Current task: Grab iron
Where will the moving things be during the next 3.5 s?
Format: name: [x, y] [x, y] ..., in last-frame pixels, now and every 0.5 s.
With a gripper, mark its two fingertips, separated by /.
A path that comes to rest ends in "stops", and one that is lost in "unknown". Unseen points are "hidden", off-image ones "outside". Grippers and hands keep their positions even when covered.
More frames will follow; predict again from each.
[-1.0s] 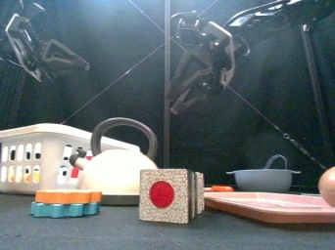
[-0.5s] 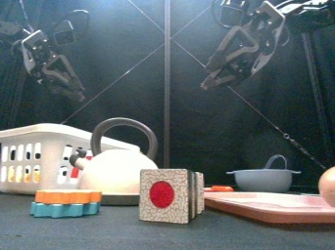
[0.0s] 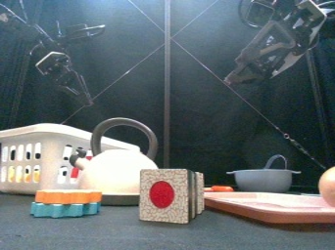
left gripper: [88, 105]/[92, 103] [77, 132]/[85, 129] [74, 146]/[86, 143] [75, 157]/[92, 153] [73, 159]/[92, 155] [71, 158]/[90, 154] [72, 161]/[91, 157] [73, 165]/[92, 161]
right gripper: [226, 82]/[227, 79] [230, 85]/[230, 82] [231, 90]/[230, 87] [232, 92]/[230, 89] [233, 94]/[231, 91] stops

